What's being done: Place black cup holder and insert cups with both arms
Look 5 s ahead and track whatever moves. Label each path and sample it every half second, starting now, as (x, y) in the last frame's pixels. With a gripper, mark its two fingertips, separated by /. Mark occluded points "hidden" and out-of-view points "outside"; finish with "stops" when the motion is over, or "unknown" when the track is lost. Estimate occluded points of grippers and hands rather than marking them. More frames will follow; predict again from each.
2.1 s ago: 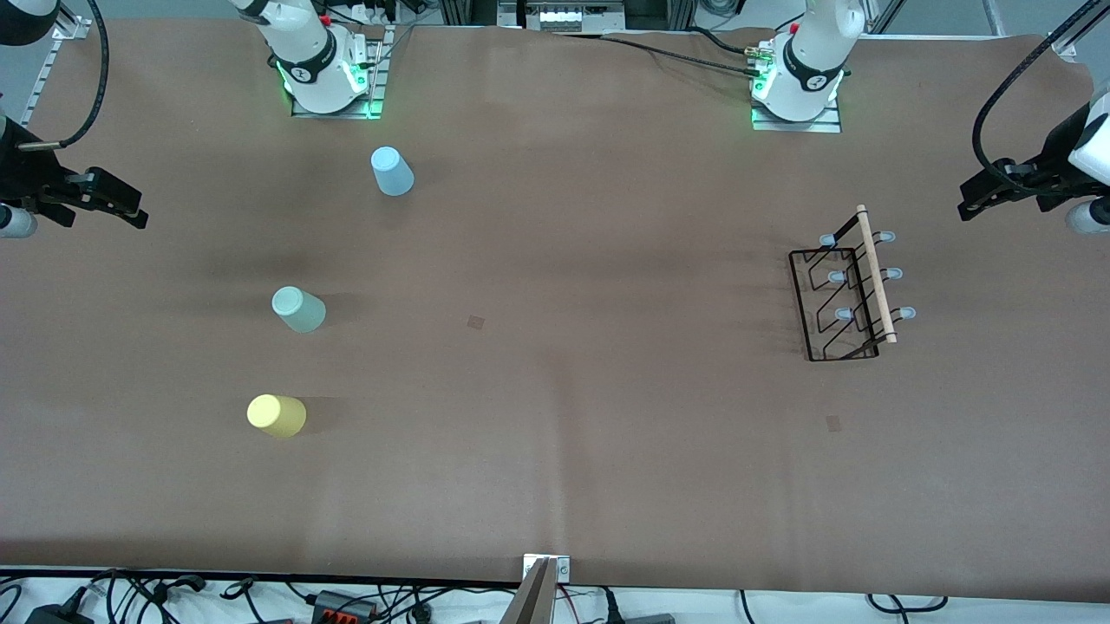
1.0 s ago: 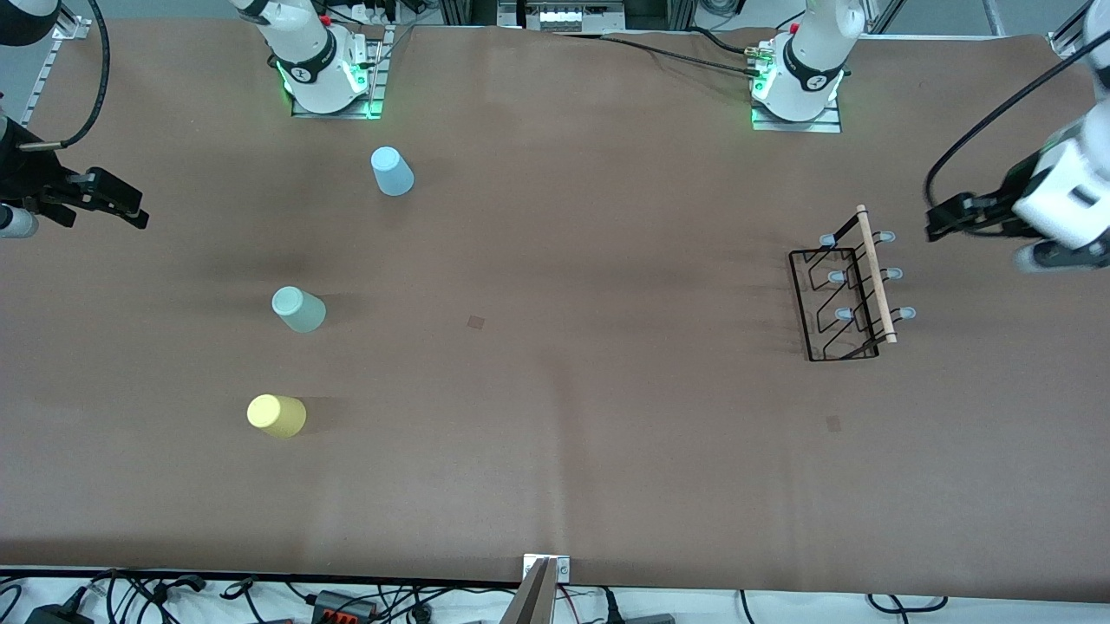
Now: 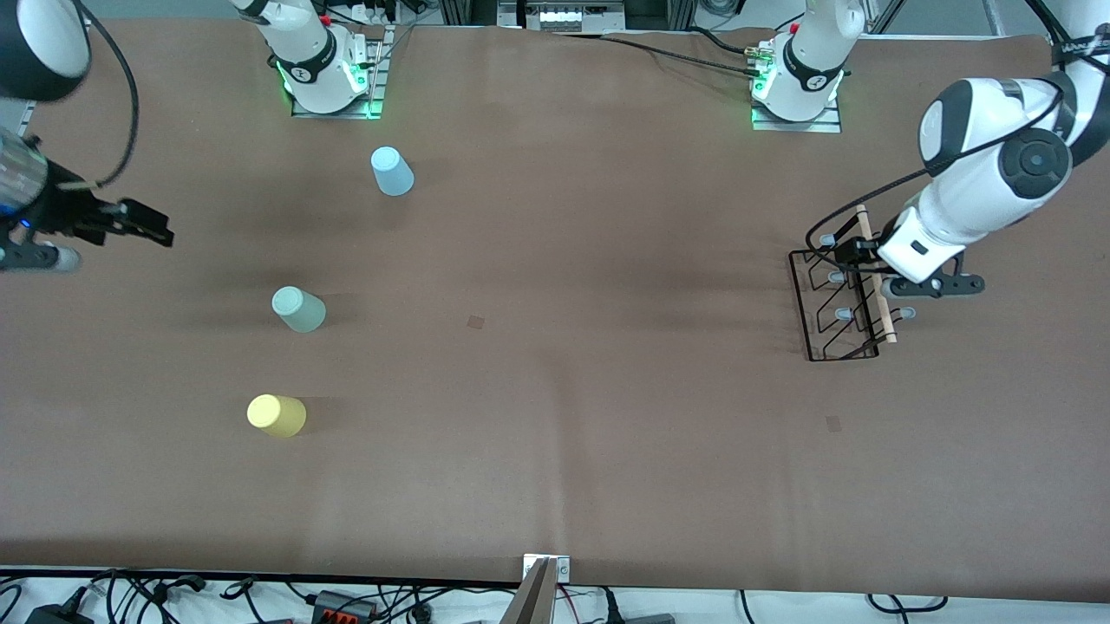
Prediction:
black wire cup holder with wooden handle: (846, 291) (843, 291) (839, 291) (835, 290) (813, 285) (720, 281) (657, 270) (594, 259) (541, 250) stops
mint green cup: (298, 309) (298, 309) (298, 309) (299, 309) (300, 309) (300, 310) (294, 312) (288, 313) (281, 313) (279, 305) (321, 262)
robot's left gripper: (842, 265)/(895, 263) (839, 256)/(887, 254) (844, 256)/(872, 254) (854, 257)/(862, 257) (834, 249)/(844, 249) (719, 226)/(729, 227) (577, 212)/(586, 214) (543, 222)/(551, 223) (533, 211)/(543, 212) (546, 232)/(590, 232) (639, 267)/(695, 269)
robot's right gripper: (107, 241)/(169, 243) (145, 270)/(202, 270) (206, 295)/(258, 293) (243, 312)/(290, 310) (253, 306)/(299, 306) (261, 304)/(306, 307) (265, 302)/(310, 306) (273, 307)/(303, 309) (243, 308)/(278, 310) (247, 303)/(283, 303) (291, 261)/(328, 256)

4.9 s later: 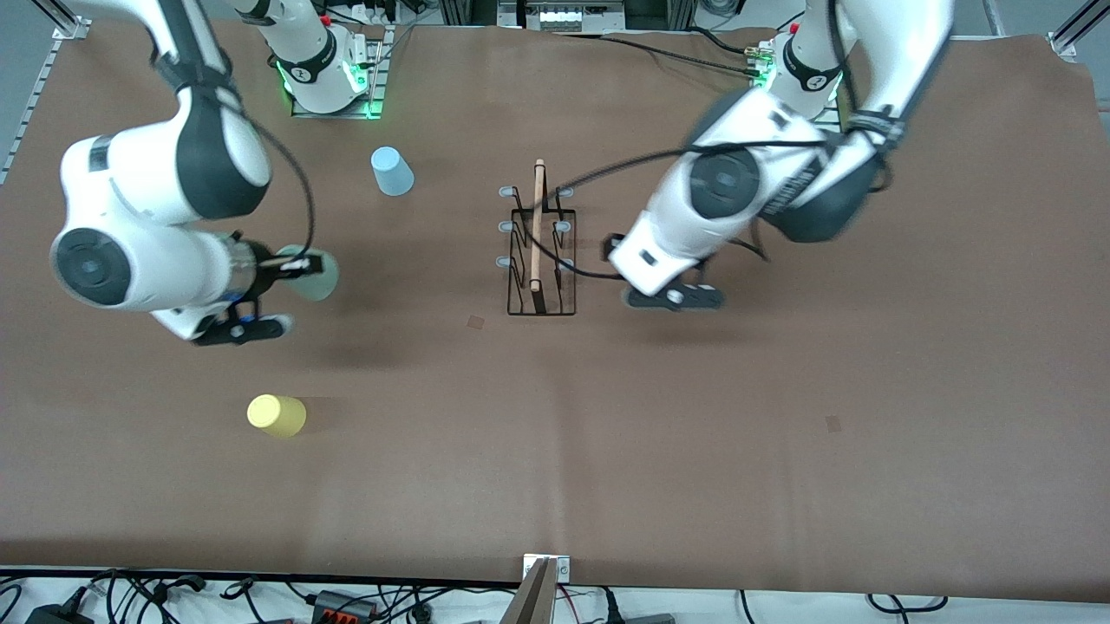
mint green cup: (309, 272) (349, 241) hidden hidden hidden hidden hidden hidden (510, 203) stops
robot's left gripper: (618, 258)/(673, 259) (736, 273)/(795, 279) (887, 244)/(957, 250) (946, 237)/(1016, 236) (940, 210)/(1008, 205) stops
robot's right gripper: (278, 272)/(314, 268) (365, 223)/(402, 214) (460, 186)/(495, 177) (481, 179)/(514, 170) (486, 182)/(518, 174) (490, 194)/(522, 186) (485, 195)/(526, 189) (453, 194)/(505, 191) (343, 282)/(397, 294) (268, 378)/(320, 388) (232, 405)/(284, 405)

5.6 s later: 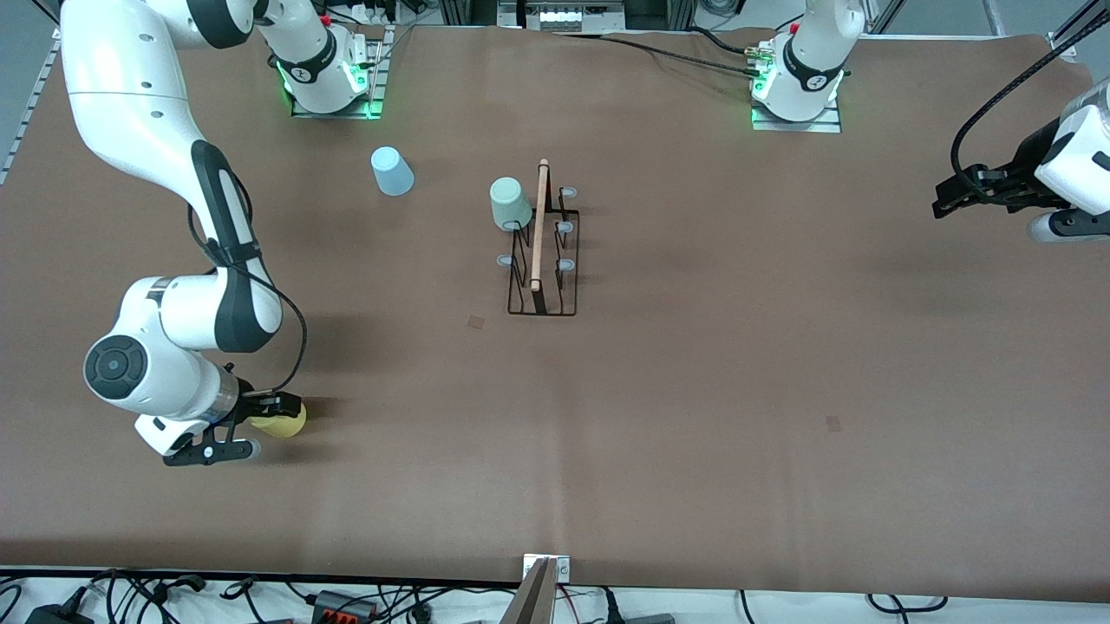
yellow cup: (276, 414) (279, 412) (282, 410) (285, 407) (384, 343) (472, 286) (504, 269) (509, 271) stops
robot's right gripper: (241, 417)/(291, 412) (245, 417)/(294, 411) (247, 416)/(291, 411) (259, 409)/(293, 403) (340, 354)/(379, 345) (457, 285)/(492, 274) (477, 271)/(512, 262) (484, 274)/(518, 264) (485, 281)/(524, 271) (474, 277)/(526, 267) (388, 300)/(447, 298)

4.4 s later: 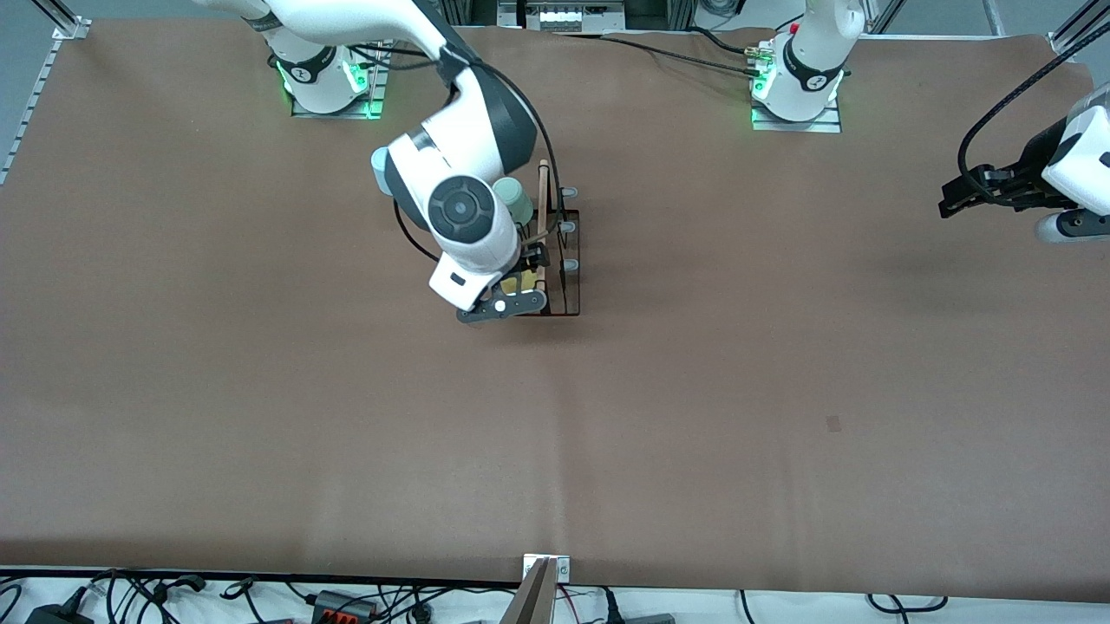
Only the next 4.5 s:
robot's right gripper: (477, 278)/(528, 269) (410, 291)/(469, 287) (259, 329)/(324, 331) (161, 337)/(221, 344) (53, 313)/(123, 317) (43, 288)/(112, 292) (69, 246)/(135, 250) (72, 227)/(137, 230) (73, 224)/(139, 227) (76, 217)/(142, 220)

